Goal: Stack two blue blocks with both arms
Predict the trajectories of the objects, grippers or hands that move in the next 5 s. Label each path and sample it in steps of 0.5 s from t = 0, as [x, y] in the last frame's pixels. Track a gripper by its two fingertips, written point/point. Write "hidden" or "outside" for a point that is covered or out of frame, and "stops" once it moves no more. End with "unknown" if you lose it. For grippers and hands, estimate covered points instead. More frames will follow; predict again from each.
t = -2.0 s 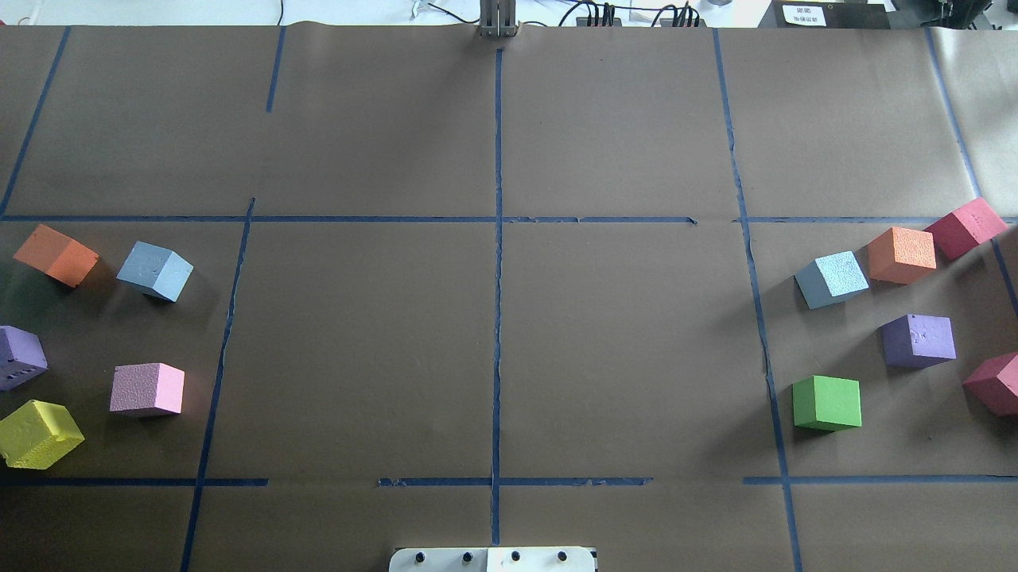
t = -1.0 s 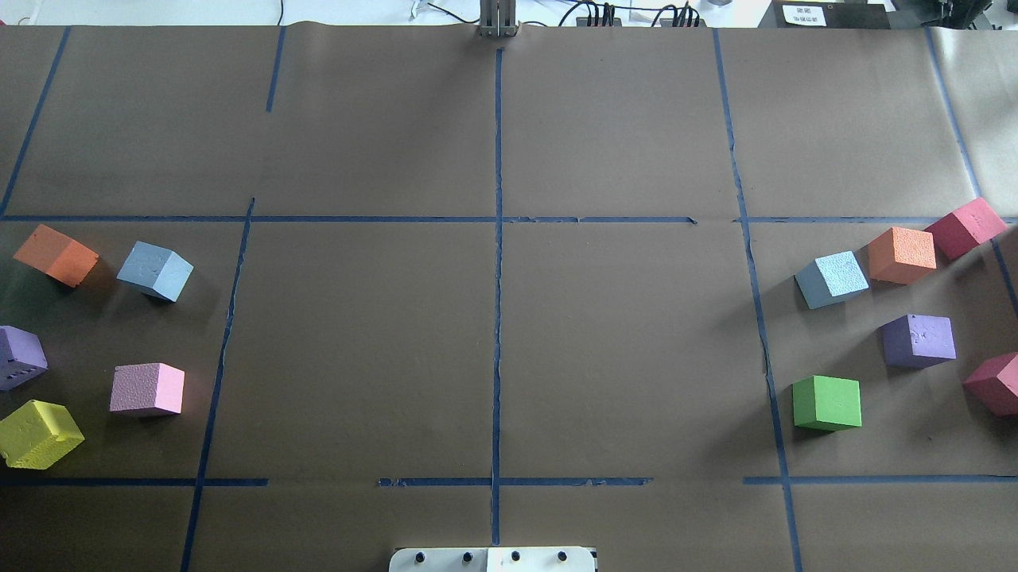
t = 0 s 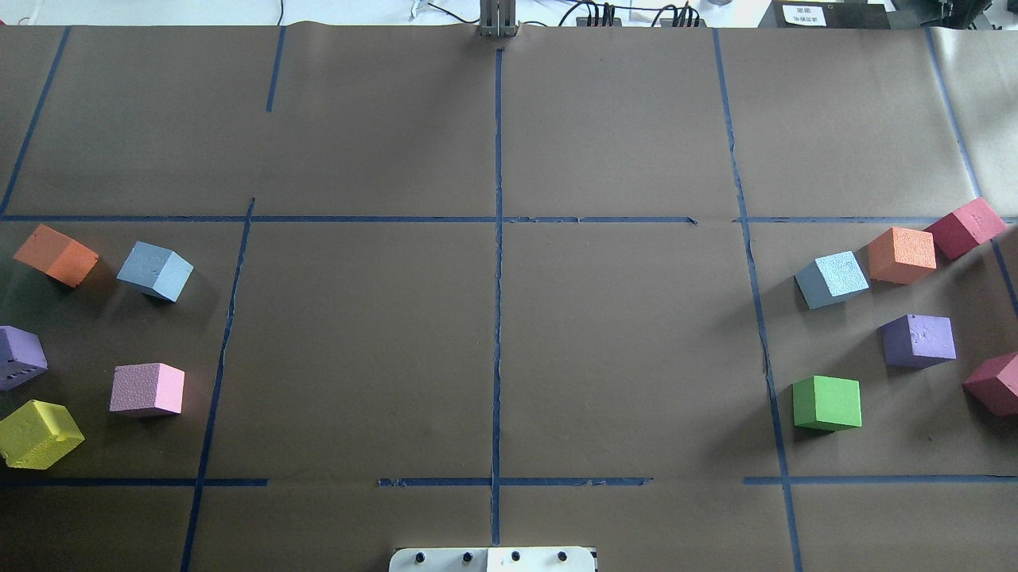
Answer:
light blue textured block: [832, 280] [832, 280] [832, 280] [832, 280] [832, 280] [832, 280] [832, 279] [830, 270] [730, 258] [640, 254] [554, 263]
robot's right gripper: outside [998, 168]/outside [885, 192]/[944, 189] [832, 240]/[890, 236] [814, 266]/[870, 259] [809, 279]/[864, 272] [803, 290]/[855, 282] [812, 280]/[844, 273] [740, 251]/[774, 245] [589, 259]/[626, 258] [498, 271]/[533, 273]

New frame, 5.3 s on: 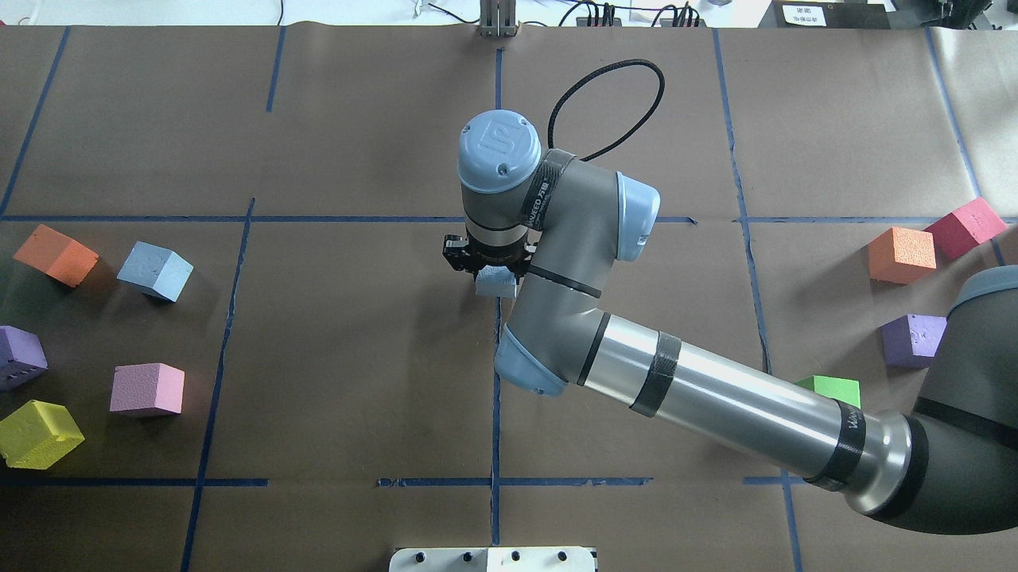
light blue smooth block: [154, 272] [154, 272] [154, 272] [154, 272] [154, 272] [154, 272] [154, 272] [154, 272] [159, 273] [160, 262] [185, 237]
robot's left gripper: outside outside outside outside outside [46, 197]/[105, 216] [101, 227]/[156, 243] [119, 251]/[172, 267] [130, 268]/[180, 284] [139, 262]/[170, 270] [195, 216]/[231, 223]
robot's right gripper: [479, 277]/[514, 279] [477, 285]/[512, 287] [468, 277]/[526, 281] [476, 227]/[538, 236] [564, 187]/[633, 193] [707, 153]/[779, 146] [810, 132]/[882, 121] [846, 123]/[917, 114] [863, 117]/[935, 111] [898, 110]/[971, 104] outside

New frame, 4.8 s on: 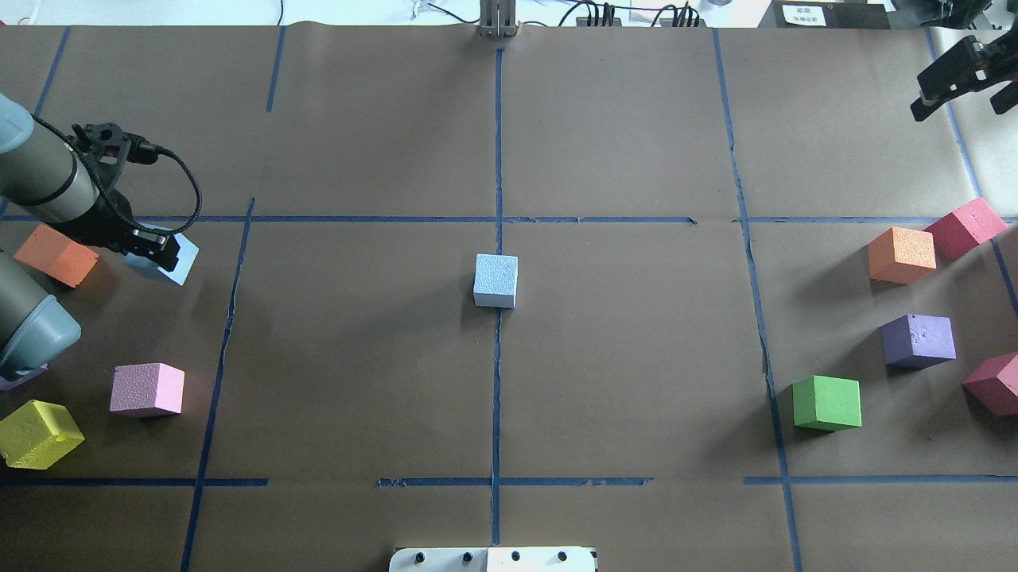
light blue smooth block: [161, 256] [227, 226] [383, 236] [448, 234] [498, 254] [499, 265] stops
robot's left gripper: [156, 240]/[189, 248] [261, 217]/[298, 221] [363, 235]/[400, 237] [438, 231]/[475, 231] [481, 255]/[515, 255] [482, 265]/[516, 266] [475, 267]/[508, 268] [475, 267]/[509, 268] [466, 263]/[513, 265] [457, 256]/[519, 257] [423, 234]/[494, 231]
robot's right gripper: [953, 130]/outside outside outside outside outside stops

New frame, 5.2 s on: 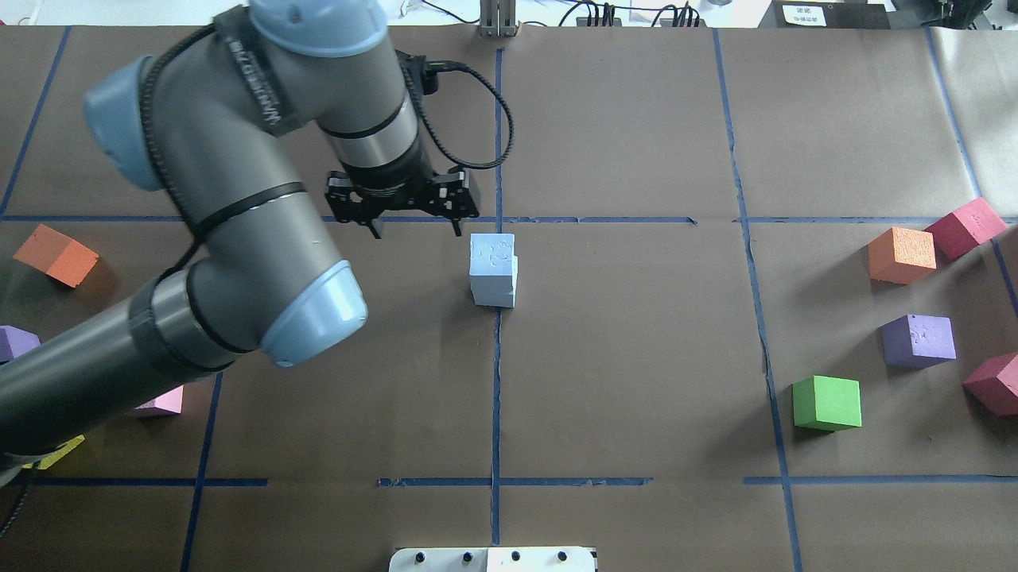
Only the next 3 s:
robot's left gripper: [381, 230]/[454, 228] [204, 194]/[277, 204] outside/[24, 176] outside outside outside outside

